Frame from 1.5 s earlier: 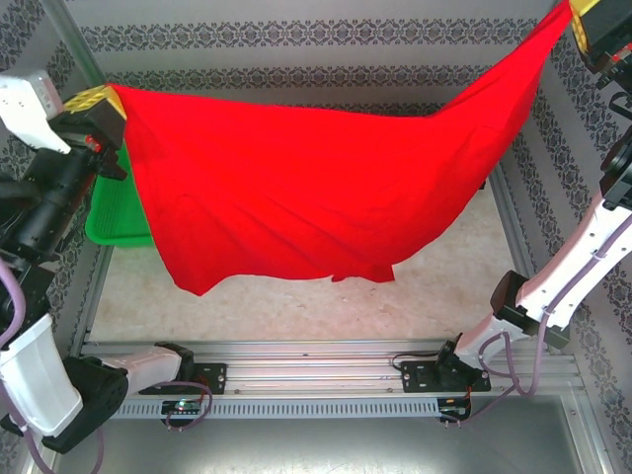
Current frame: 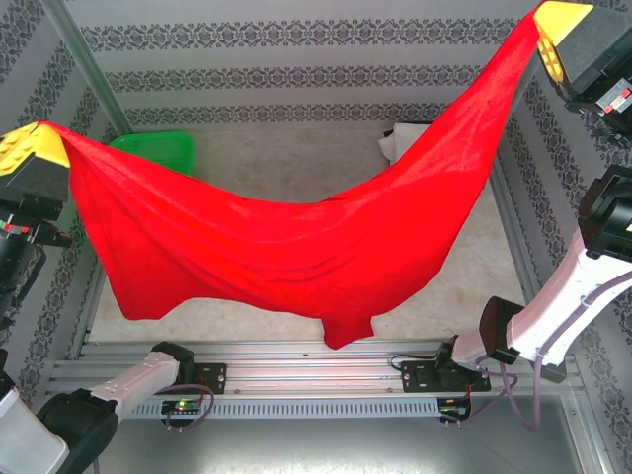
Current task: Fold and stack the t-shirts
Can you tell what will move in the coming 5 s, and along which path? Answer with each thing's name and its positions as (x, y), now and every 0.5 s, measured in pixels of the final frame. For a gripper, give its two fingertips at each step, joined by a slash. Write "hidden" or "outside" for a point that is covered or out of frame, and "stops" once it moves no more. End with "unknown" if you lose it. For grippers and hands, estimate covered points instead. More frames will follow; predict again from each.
red t-shirt: (312, 222) (316, 227) (320, 232) (322, 235) (321, 233) (319, 232) (319, 235) (318, 238) (318, 243) stops
robot's left gripper: (60, 127)/(60, 127) (173, 122)/(174, 122) (207, 140)/(208, 140) (205, 137)/(205, 137) (205, 126)/(205, 126) (211, 134)/(211, 134) (217, 149)/(217, 149) (216, 157)/(216, 157) (210, 168)/(211, 168) (209, 182)/(209, 182) (209, 188)/(209, 188)
robot's right gripper: outside outside (439, 95)/(439, 96) (426, 120)/(426, 120) (415, 104)/(415, 104) (412, 107)/(413, 107) (414, 123)/(415, 124) (420, 157)/(420, 157) (430, 179)/(430, 179) (432, 194)/(432, 195) (425, 213)/(425, 213)

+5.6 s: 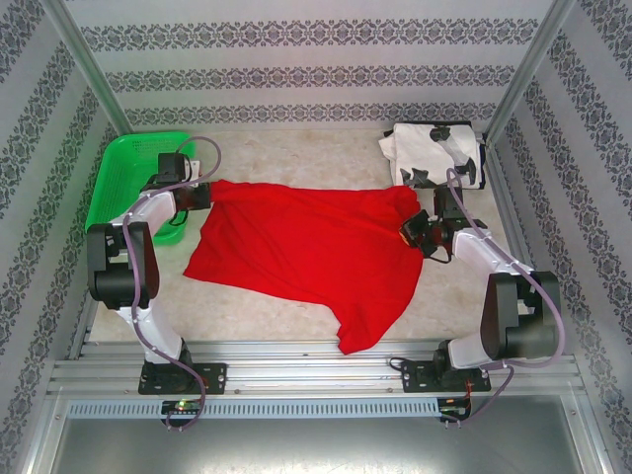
robot's left gripper: (209, 195)/(209, 195) (209, 201)/(209, 201) (198, 181)/(198, 181) (205, 208)/(205, 208) (203, 212)/(210, 210) (189, 176)/(211, 167) (215, 170)/(236, 162) (220, 182)/(241, 174) (225, 188)/(242, 181) (232, 187)/(233, 187) (233, 187)/(233, 187)
robot's right gripper: (424, 229)/(424, 230) (433, 225)/(433, 226) (438, 224)/(438, 224) (436, 224)/(437, 224) (434, 234)/(435, 235) (432, 238)/(432, 239) (425, 249)/(425, 250) (420, 244)/(430, 260) (435, 199)/(450, 212) (438, 205)/(440, 206) (463, 199)/(463, 199)

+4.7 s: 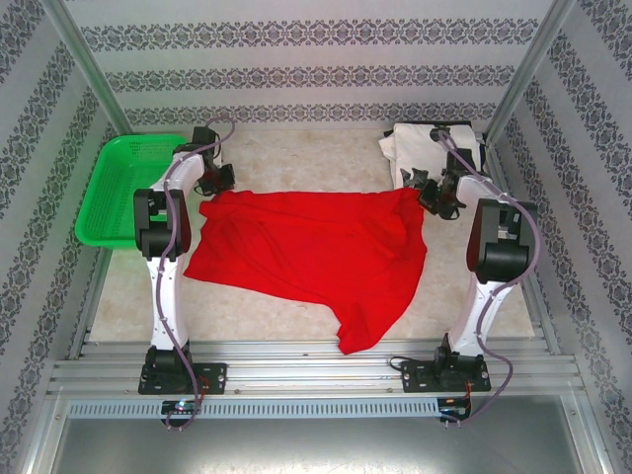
red t-shirt: (319, 250) (331, 248) stops
robot's left gripper: (233, 187)/(234, 187) (233, 187)/(233, 187) (229, 185)/(247, 176) (253, 205)/(272, 200) (250, 206)/(269, 201) (250, 206)/(269, 201) (248, 202)/(269, 196) (242, 178)/(266, 172) (243, 178)/(267, 172) (247, 186)/(271, 180) (247, 184)/(273, 179)
robot's right gripper: (445, 204)/(446, 205) (465, 201)/(465, 202) (458, 190)/(474, 203) (385, 208)/(411, 216) (409, 234)/(435, 238) (402, 236)/(424, 238) (403, 234)/(418, 230) (423, 223)/(423, 222) (429, 215)/(430, 215) (418, 202)/(430, 204) (412, 230)/(425, 234)

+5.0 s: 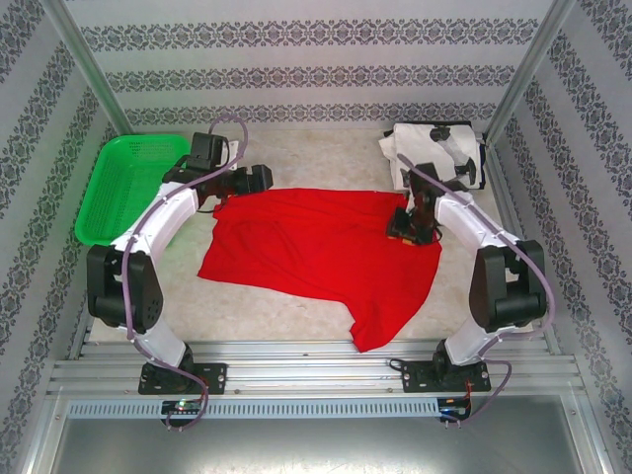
robot's left gripper: (247, 184)/(273, 179) (247, 163)/(277, 163) (244, 165)/(274, 166) (244, 171)/(274, 171) (244, 175)/(274, 176) (244, 177)/(274, 178) (242, 182)/(272, 183) (236, 176)/(267, 178) stops
robot's right gripper: (412, 229)/(425, 233) (411, 227)/(422, 234) (414, 216)/(420, 220) (412, 214)/(413, 215) (405, 218)/(406, 219) (405, 235)/(410, 240) (386, 225)/(399, 226) (389, 230)/(401, 225) (391, 229)/(401, 224) (394, 226)/(395, 225) (382, 235)/(383, 235)

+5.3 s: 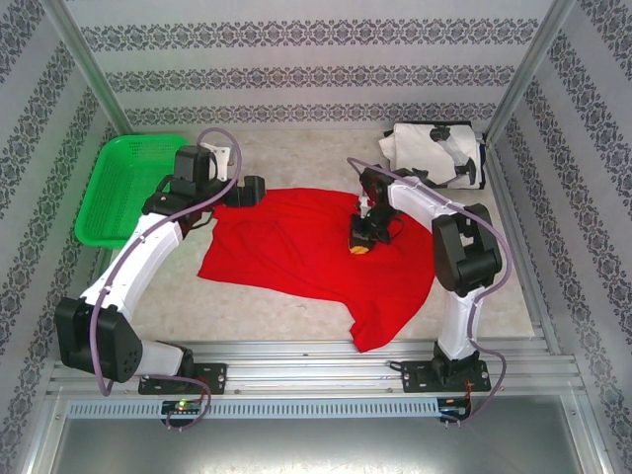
robot's left gripper: (233, 182)/(265, 184) (235, 185)/(267, 187) (275, 191)/(304, 195) (291, 188)/(318, 192) (291, 197)/(318, 201) (285, 206)/(313, 210) (285, 209)/(312, 213) (291, 204)/(318, 206) (270, 190)/(298, 187) (242, 206)/(271, 199) (226, 222)/(257, 213)
robot's right gripper: (370, 245)/(371, 245) (357, 241)/(370, 244) (404, 252)/(415, 258) (412, 253)/(420, 258) (420, 256)/(421, 256) (426, 269)/(427, 269) (426, 289)/(427, 290) (431, 248)/(442, 258) (428, 231)/(432, 234) (442, 223)/(442, 224) (449, 215)/(454, 217)

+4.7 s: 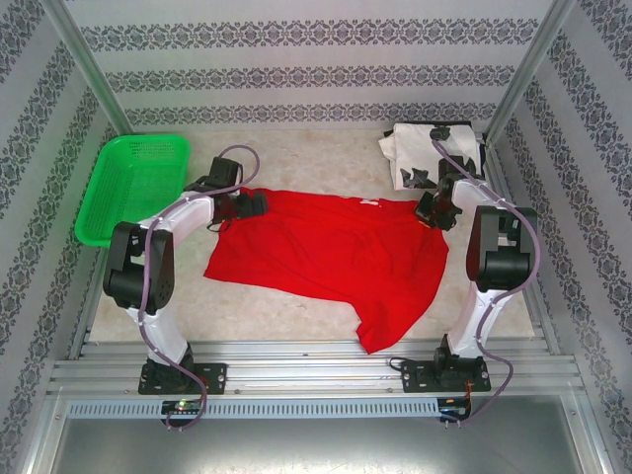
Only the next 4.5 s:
robot's left gripper: (235, 213)/(265, 206) (226, 229)/(257, 219) (212, 274)/(242, 261) (218, 287)/(228, 280) (225, 265)/(234, 258) (217, 274)/(230, 264) (217, 273)/(225, 267) (226, 253)/(226, 252) (227, 239)/(227, 239) (226, 233)/(226, 233)
robot's right gripper: (445, 220)/(446, 220) (450, 214)/(462, 221) (378, 254)/(412, 267) (397, 298)/(428, 310) (402, 295)/(433, 309) (401, 292)/(434, 307) (402, 290)/(436, 307) (408, 306)/(434, 321) (413, 305)/(418, 308) (416, 274)/(419, 275)

